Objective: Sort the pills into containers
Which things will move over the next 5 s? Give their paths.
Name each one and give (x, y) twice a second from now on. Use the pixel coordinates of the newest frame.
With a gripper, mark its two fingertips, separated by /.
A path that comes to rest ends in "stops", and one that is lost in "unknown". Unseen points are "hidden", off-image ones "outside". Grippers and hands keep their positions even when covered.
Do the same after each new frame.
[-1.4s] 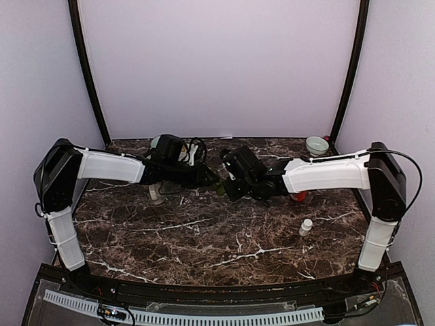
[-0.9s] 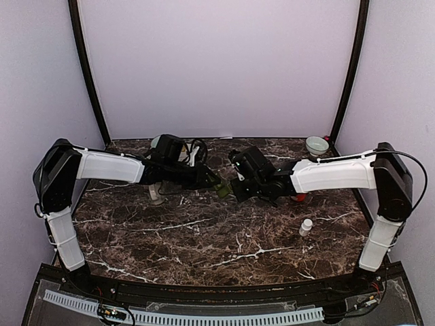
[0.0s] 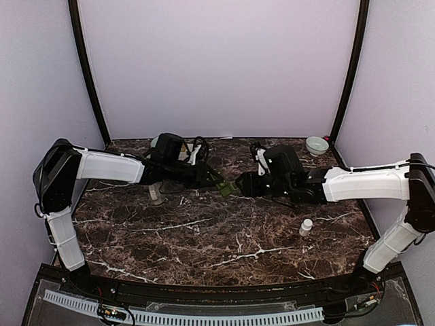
green pill organizer: (226, 187) (227, 186) (228, 185) (229, 183) (226, 192) (223, 201) (223, 204) (225, 205) stops
robot's left gripper: (219, 182)/(223, 181) (222, 181)/(225, 179) (224, 179)/(227, 178) (222, 182)/(227, 178) (211, 184)/(219, 181) (203, 177)/(213, 175) (202, 177)/(212, 176) (202, 176)/(212, 174) (200, 164)/(210, 163) (198, 149)/(217, 161) (196, 148)/(217, 174)
robot's right gripper: (237, 181)/(252, 179) (237, 184)/(250, 183) (238, 178)/(243, 179) (240, 181)/(240, 181) (240, 189)/(240, 189) (232, 195)/(232, 195) (232, 202)/(232, 202) (231, 202)/(238, 203) (236, 184)/(245, 184) (246, 178)/(260, 174) (285, 162)/(312, 161)

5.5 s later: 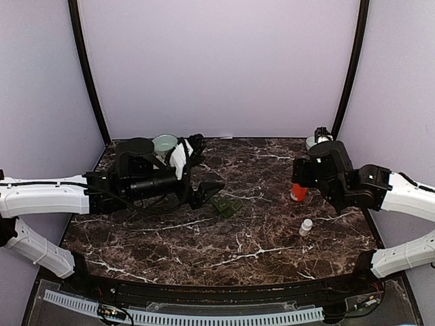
small white pill bottle: (306, 227) (306, 227) (306, 227) (306, 227) (306, 227) (306, 227) (306, 227) (306, 227) (306, 227) (297, 218) (268, 188)
robot's left gripper: (205, 159)/(224, 186) (204, 167)/(224, 191) (203, 167)/(223, 189) (204, 168)/(224, 190) (204, 168)/(224, 191) (204, 168)/(223, 191) (204, 168)/(223, 191) (203, 169)/(223, 192) (203, 170)/(223, 193) (202, 170)/(222, 193) (198, 147)/(219, 164)
robot's right gripper: (295, 161)/(321, 163) (296, 195)/(317, 198) (303, 215)/(321, 220) (303, 215)/(320, 220) (302, 218)/(317, 221) (301, 218)/(314, 220) (301, 219)/(314, 221) (301, 220)/(313, 221) (303, 222)/(312, 223) (302, 222)/(310, 222) (273, 184)/(281, 185)

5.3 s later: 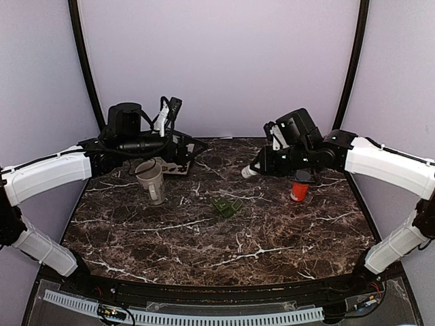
small white pill bottle: (251, 170) (217, 150) (203, 149) (195, 149) (190, 146) (190, 146) (188, 149) (188, 152) (184, 144) stops
robot's left gripper: (191, 139)/(206, 146) (192, 145)/(193, 143) (192, 148)/(190, 146) (192, 149)/(189, 146) (192, 151)/(189, 149) (191, 149)/(188, 148) (190, 154)/(187, 151) (189, 157)/(184, 152) (184, 147)/(179, 145) (186, 148)/(183, 147) (182, 146)/(180, 148)
robot's right gripper: (252, 166)/(259, 167) (221, 145)/(226, 146) (206, 148)/(210, 149) (200, 148)/(203, 150) (197, 144)/(200, 146) (196, 143)/(199, 145) (195, 151)/(198, 150) (193, 158)/(197, 152) (194, 173)/(211, 150) (200, 166)/(220, 147) (217, 148)/(227, 155)

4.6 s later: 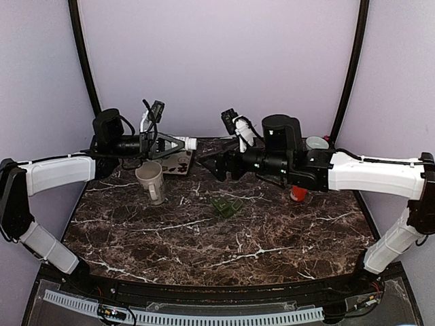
robot's left gripper: (185, 145)/(183, 145) (182, 147)/(180, 149) (184, 150)/(182, 153) (186, 152)/(184, 155) (187, 151)/(185, 154) (187, 149)/(185, 152) (187, 148)/(184, 149) (187, 147)/(182, 146) (187, 148)/(181, 146) (186, 145)/(180, 144) (185, 138)/(181, 140)
robot's right gripper: (201, 160)/(221, 148) (214, 142)/(221, 153) (202, 144)/(206, 158) (195, 139)/(198, 153) (191, 143)/(194, 153) (191, 147)/(192, 151) (190, 147)/(193, 147) (189, 149)/(192, 144) (188, 148)/(192, 143) (187, 168)/(197, 151) (197, 147)/(208, 142)

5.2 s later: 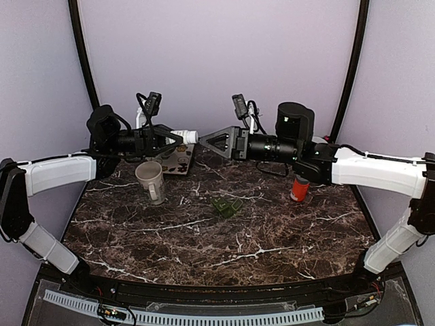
robot's right gripper: (201, 141)/(209, 144) (198, 132)/(201, 144) (192, 135)/(195, 146) (190, 138)/(192, 142) (189, 140)/(192, 140) (190, 139)/(192, 136) (191, 139)/(193, 135) (190, 146)/(196, 138) (191, 150)/(198, 139) (198, 151)/(206, 147) (204, 132)/(208, 143)

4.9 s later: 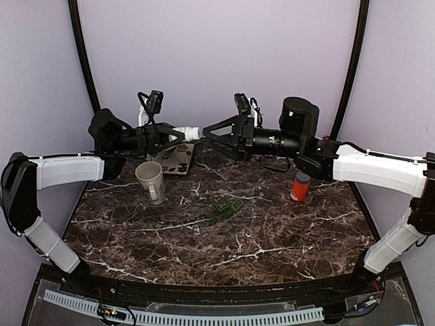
robot's right gripper: (204, 132)/(208, 142) (202, 130)/(206, 145) (196, 129)/(200, 142) (197, 133)/(199, 140) (196, 132)/(199, 136) (196, 133)/(198, 133) (196, 136)/(199, 132) (195, 137)/(198, 131) (195, 138)/(198, 132) (194, 139)/(199, 131) (194, 146)/(201, 133)

